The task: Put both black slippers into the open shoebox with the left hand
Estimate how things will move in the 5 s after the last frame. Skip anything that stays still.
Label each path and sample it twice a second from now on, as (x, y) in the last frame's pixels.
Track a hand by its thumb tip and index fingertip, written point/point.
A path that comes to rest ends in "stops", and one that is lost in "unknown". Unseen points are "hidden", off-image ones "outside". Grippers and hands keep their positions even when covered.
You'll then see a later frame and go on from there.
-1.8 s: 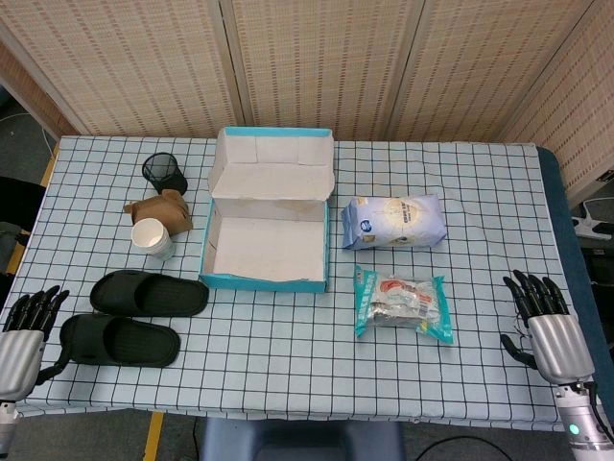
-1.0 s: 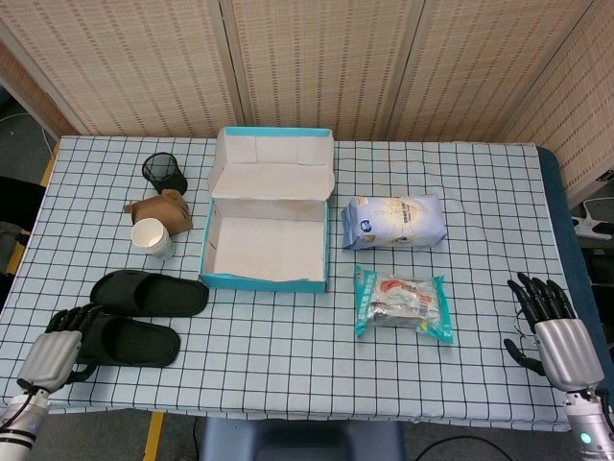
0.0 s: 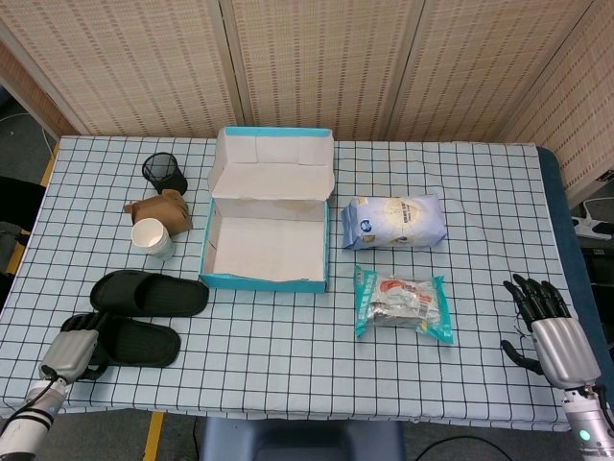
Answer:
black slipper: (120, 341) (124, 338) (121, 326) (132, 303) (186, 257) (256, 219) (271, 223) (264, 234) (263, 240) (270, 243) (270, 243)
left hand: (106, 362)/(110, 312) (112, 359)/(118, 308) (107, 349)/(114, 302) (117, 327)/(124, 281) (167, 276)/(177, 230) (235, 235)/(251, 194) (250, 235)/(269, 198) (246, 244)/(263, 210) (247, 250)/(265, 211) (249, 254)/(269, 205) (211, 280)/(227, 224)

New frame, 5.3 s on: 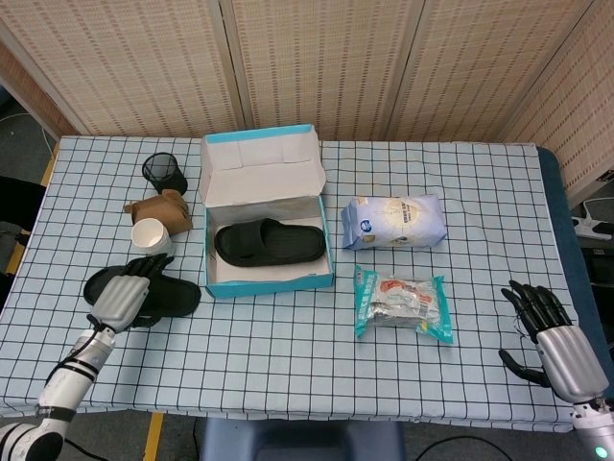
black slipper: (142, 292) (142, 292) (141, 291) (140, 291) (141, 292) (147, 275) (182, 236) (252, 246) (274, 246) (263, 259) (260, 268)
left hand: (159, 316)/(174, 257) (138, 320)/(147, 271) (132, 317)/(138, 269) (132, 311)/(139, 267) (131, 311)/(140, 274) (133, 301)/(140, 258) (167, 259)/(176, 217) (235, 255)/(252, 217) (258, 246)/(279, 219) (246, 257)/(271, 234) (244, 265)/(270, 243)
right hand: (500, 351)/(502, 289) (501, 352)/(502, 290) (500, 352)/(501, 290) (499, 352)/(500, 291) (500, 352)/(500, 292) (496, 355)/(494, 294) (495, 356)/(491, 294) (492, 357)/(486, 295) (490, 354)/(485, 294) stops

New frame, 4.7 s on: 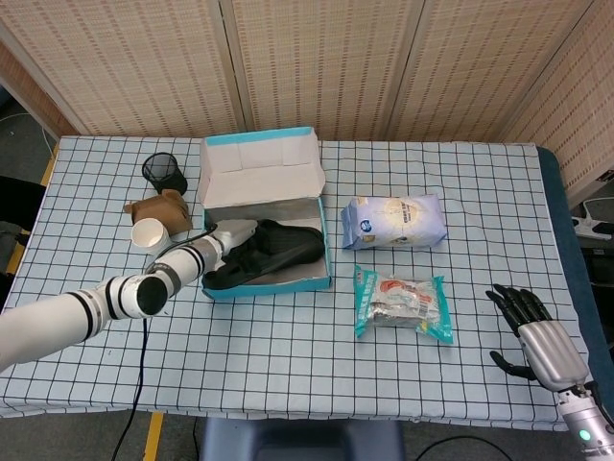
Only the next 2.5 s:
black slipper: (259, 263) (260, 271) (257, 281) (258, 273) stops
left hand: (243, 260)/(270, 238) (245, 267)/(270, 247) (244, 276)/(267, 256) (244, 265)/(272, 230) (230, 255)/(265, 206) (74, 324)/(63, 272)
right hand: (491, 352)/(486, 292) (493, 350)/(489, 290) (493, 350)/(490, 289) (495, 350)/(492, 289) (494, 351)/(492, 289) (508, 338)/(516, 279)

